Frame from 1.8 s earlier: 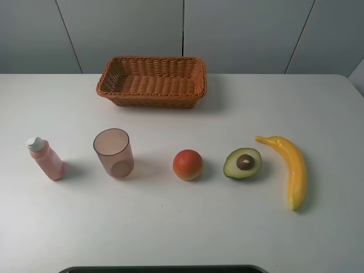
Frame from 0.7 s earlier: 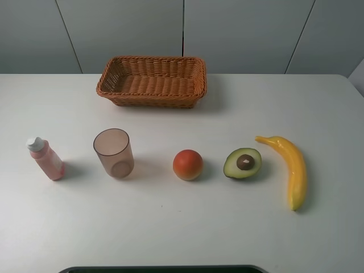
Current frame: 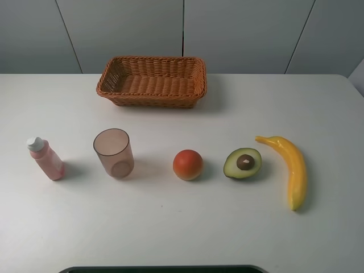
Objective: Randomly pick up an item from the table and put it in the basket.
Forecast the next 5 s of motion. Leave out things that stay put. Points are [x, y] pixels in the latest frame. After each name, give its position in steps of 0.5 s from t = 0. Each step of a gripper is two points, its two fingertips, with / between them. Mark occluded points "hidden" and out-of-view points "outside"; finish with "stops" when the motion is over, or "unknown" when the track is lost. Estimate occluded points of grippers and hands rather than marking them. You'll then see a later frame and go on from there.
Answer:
yellow banana: [293, 165] [293, 165] [293, 165] [293, 165] [293, 165] [293, 165] [293, 166] [292, 168] [292, 166] [293, 101] [254, 6]
black robot gripper: outside outside outside [291, 132]/[340, 130] [272, 163]/[315, 160] [272, 169]/[311, 166] [273, 173]/[308, 168] [279, 172]/[305, 167] [284, 168]/[304, 163] [284, 103]/[305, 97] [243, 9]/[264, 2]

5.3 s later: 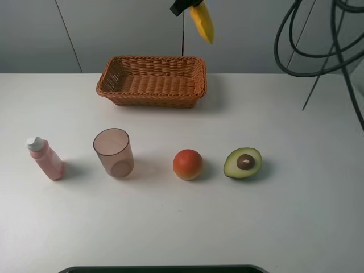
yellow banana: [190, 5] [158, 57] [160, 69] [162, 82] stops
black robot gripper: [176, 15]/[196, 6] [151, 73]/[166, 63] [150, 80]/[164, 73] [155, 64]/[165, 66] [179, 16]/[189, 14] outside outside outside outside outside outside

